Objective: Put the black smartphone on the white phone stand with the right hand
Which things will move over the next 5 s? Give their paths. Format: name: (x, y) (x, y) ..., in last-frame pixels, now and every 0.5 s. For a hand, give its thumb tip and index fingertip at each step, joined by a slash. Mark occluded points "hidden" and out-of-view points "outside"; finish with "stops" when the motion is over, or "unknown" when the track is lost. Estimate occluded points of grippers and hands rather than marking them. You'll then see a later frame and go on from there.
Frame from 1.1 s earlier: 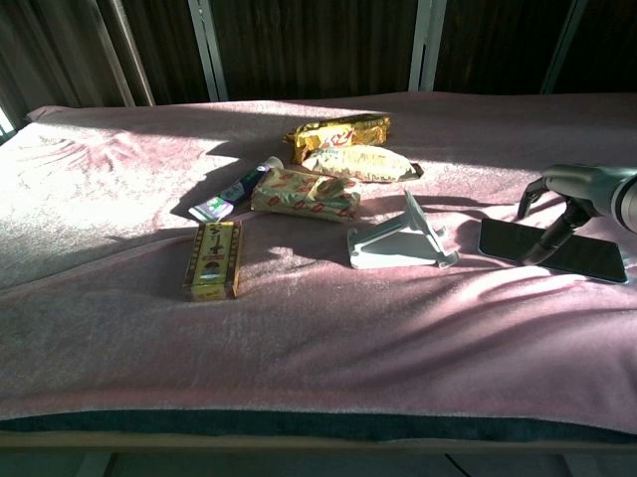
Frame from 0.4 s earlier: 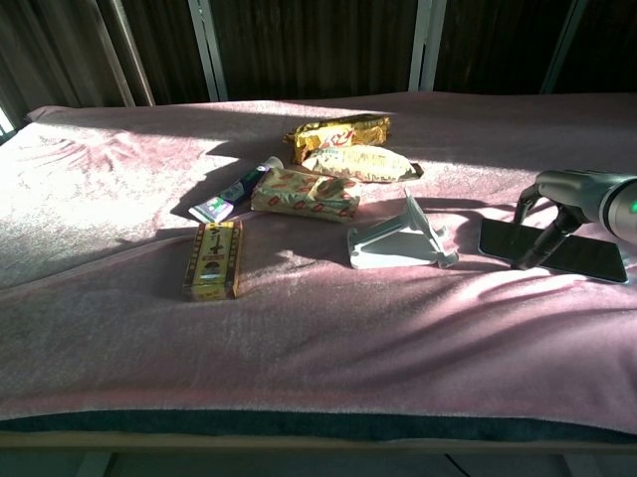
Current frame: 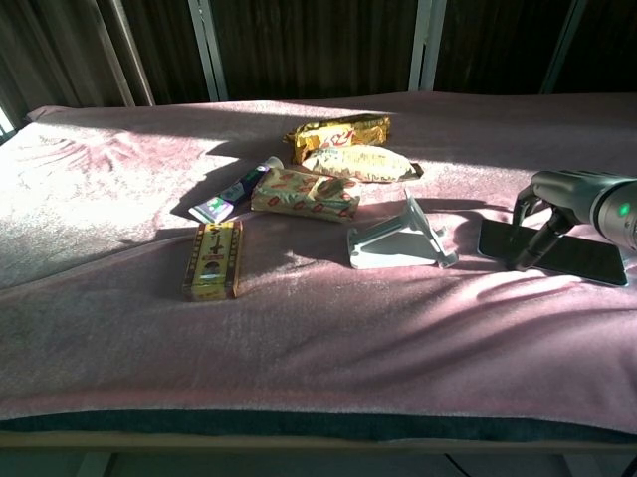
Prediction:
black smartphone: (550, 251) (543, 248) (538, 246) (522, 212) (468, 154) (411, 164) (393, 193) (392, 203) stops
white phone stand: (401, 237) (401, 237) (401, 237) (401, 237) (401, 237) (401, 237) (391, 240) (383, 241) stops
five-fingered robot hand: (513, 267)/(515, 225) (506, 263)/(510, 219) (499, 261)/(506, 217) (484, 224)/(494, 176) (438, 165)/(448, 113) (389, 179)/(395, 123) (373, 195)/(373, 155) (372, 207)/(370, 167) (377, 213)/(372, 171) (406, 210)/(402, 115) (441, 201)/(430, 94)

